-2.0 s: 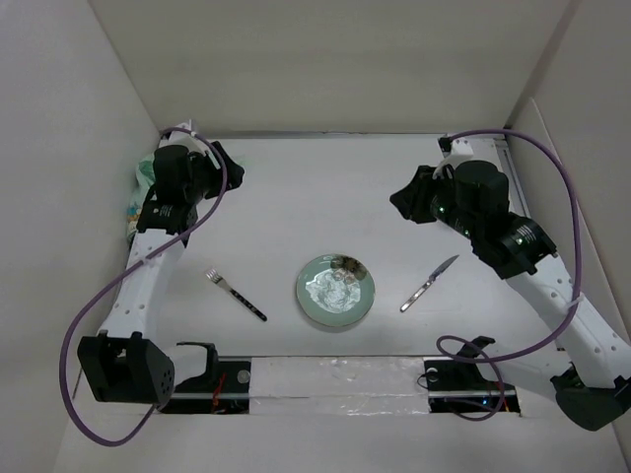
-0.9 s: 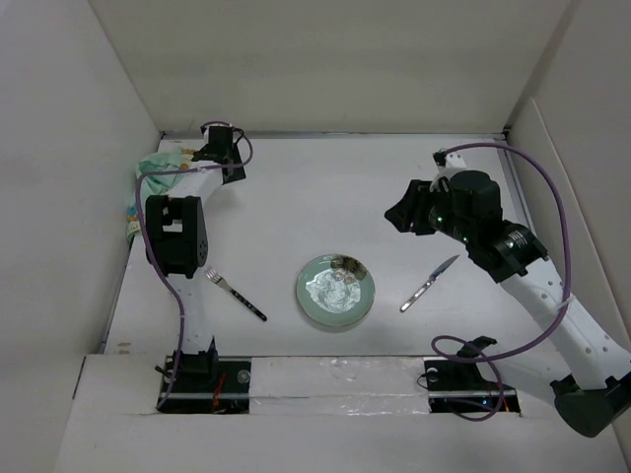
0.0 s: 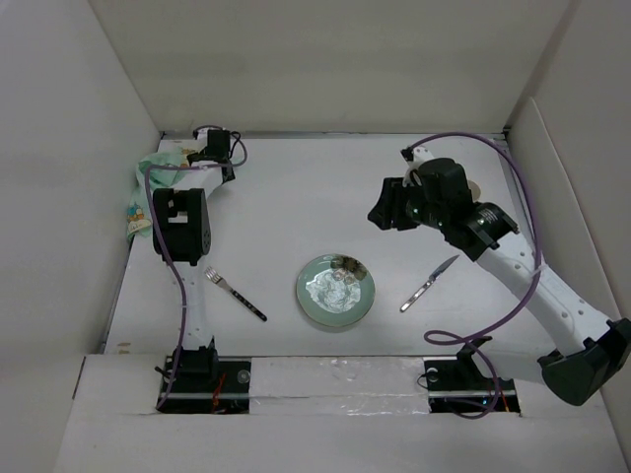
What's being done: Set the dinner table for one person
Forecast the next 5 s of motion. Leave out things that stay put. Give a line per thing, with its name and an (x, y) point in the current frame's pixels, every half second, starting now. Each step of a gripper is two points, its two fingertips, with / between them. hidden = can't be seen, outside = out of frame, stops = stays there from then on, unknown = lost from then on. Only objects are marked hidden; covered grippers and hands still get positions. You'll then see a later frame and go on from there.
green cartoon placemat: (160, 187) (202, 170) (284, 137) (262, 162) (301, 207) (304, 216) stops
robot's left gripper: (202, 184)/(219, 179) (233, 154)/(235, 153) (236, 73)/(239, 73) (235, 44)/(238, 43) (370, 159)/(391, 157) (270, 162)/(283, 158) (205, 250)/(216, 240) (210, 251)/(221, 243) (213, 252)/(223, 244) (215, 250)/(220, 246) (215, 249)/(224, 242)
robot's right gripper: (368, 215)/(382, 213) (362, 217)/(376, 214) (361, 201)/(378, 199) (361, 203)/(381, 199) (393, 217)/(393, 217) (379, 220)/(389, 221) (336, 197)/(336, 197) (319, 202)/(330, 201) (323, 206)/(330, 206) (327, 202)/(327, 202) (324, 178)/(324, 178)

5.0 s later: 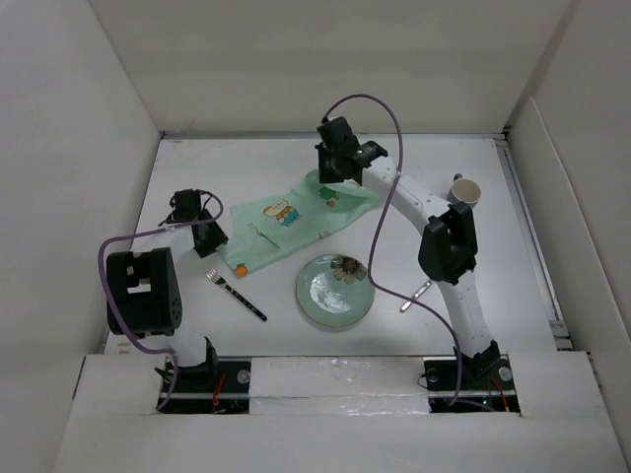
green cartoon placemat: (304, 214) (306, 208) (317, 121) (318, 120) (313, 193) (316, 197) (317, 197) (317, 197) (325, 202) (326, 207) (328, 212)
robot's left gripper: (215, 249)/(224, 242) (221, 240)/(223, 238) (194, 71)/(196, 69) (203, 128)/(205, 127) (214, 226)/(221, 219) (213, 230)/(227, 221) (243, 232)/(263, 227) (218, 246)/(240, 238) (217, 249)/(234, 242) (226, 247)/(229, 246) (224, 259)/(229, 257)
robot's right gripper: (324, 178)/(324, 178) (337, 167)/(337, 167) (408, 49)/(408, 49) (421, 107)/(421, 107) (405, 208)/(410, 210) (412, 217)/(427, 225) (408, 224)/(422, 230) (418, 237)/(419, 237) (425, 244)/(425, 244) (428, 243)/(428, 243) (431, 253)/(432, 253)

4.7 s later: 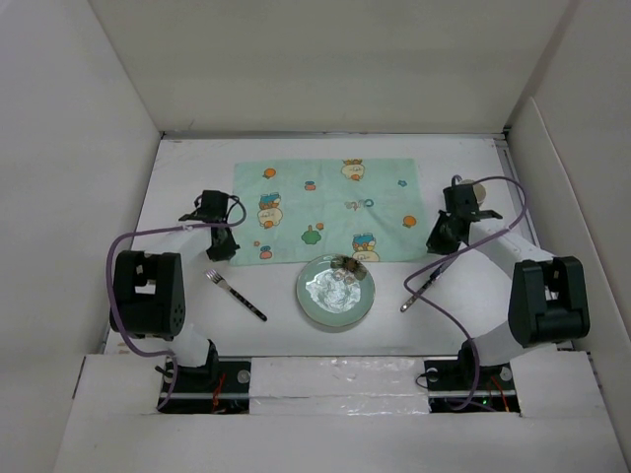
purple mug: (467, 197) (467, 198) (466, 198) (467, 198) (460, 177) (426, 153) (399, 154) (398, 163) stops
robot's left gripper: (227, 257)/(229, 256) (220, 252)/(232, 248) (241, 176)/(244, 175) (258, 203)/(269, 202) (256, 208)/(268, 208) (257, 210)/(269, 210) (256, 212)/(268, 211) (255, 212)/(267, 211) (249, 193)/(259, 192) (245, 183)/(258, 182) (252, 176)/(265, 175)
robot's right gripper: (431, 250)/(431, 250) (426, 245)/(439, 252) (474, 189)/(475, 189) (482, 198)/(493, 208) (486, 200)/(486, 200) (437, 130)/(437, 130) (418, 157)/(418, 157) (415, 165)/(415, 165) (413, 143)/(427, 150) (381, 256)/(395, 261) (369, 290)/(382, 295)

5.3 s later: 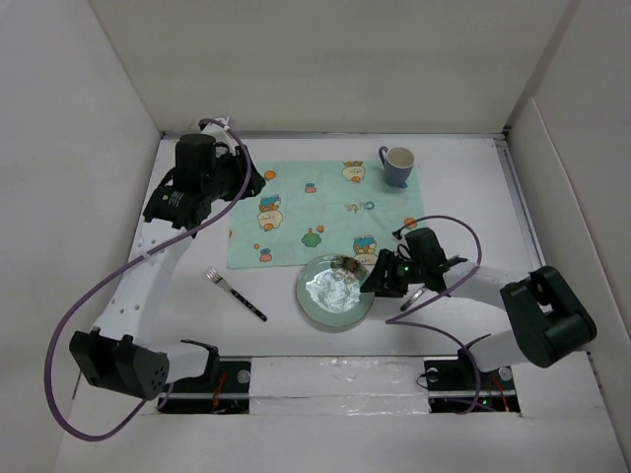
green flower plate: (335, 290) (326, 252) (317, 214) (318, 205) (319, 210) stops
table knife: (430, 283) (430, 283) (430, 283) (430, 283) (430, 283) (430, 283) (430, 283) (430, 282) (430, 264) (413, 188) (370, 213)
robot's left gripper: (250, 182)/(264, 180) (243, 179)/(258, 177) (245, 176)/(260, 174) (250, 176)/(264, 175) (254, 182)/(267, 180) (258, 196)/(271, 195) (264, 211)/(276, 210) (265, 216)/(276, 215) (264, 215)/(275, 214) (261, 216)/(272, 215) (239, 225)/(249, 219)
robot's right gripper: (362, 289)/(371, 293) (365, 288)/(365, 288) (347, 217)/(347, 217) (345, 208)/(345, 208) (339, 214)/(348, 221) (379, 207)/(380, 207) (415, 283)/(429, 295) (418, 292)/(430, 300) (426, 289)/(426, 289) (403, 203)/(403, 203) (371, 229)/(371, 229)

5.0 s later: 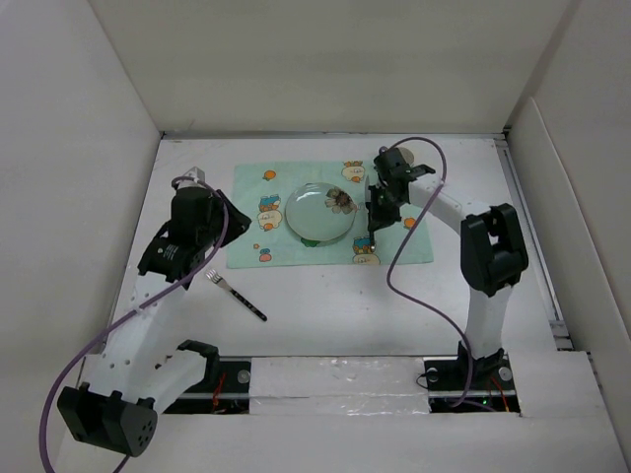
black-handled fork: (236, 294) (236, 294) (236, 294) (236, 294) (236, 292) (234, 259) (260, 219) (267, 210) (267, 210) (266, 218) (265, 222)
robot's left gripper: (239, 225)/(249, 219) (230, 273)/(239, 265) (228, 300)/(243, 285) (232, 305)/(245, 292) (243, 302)/(246, 298) (233, 258)/(237, 255) (264, 215)/(268, 215) (267, 215)/(271, 215) (266, 216)/(271, 216) (267, 220)/(271, 220) (265, 227)/(269, 227)
robot's right gripper: (371, 229)/(371, 229) (368, 226)/(372, 227) (356, 216)/(373, 219) (353, 218)/(369, 220) (354, 218)/(369, 219) (362, 221)/(376, 223) (375, 230)/(386, 232) (386, 242)/(398, 244) (389, 247)/(402, 249) stops

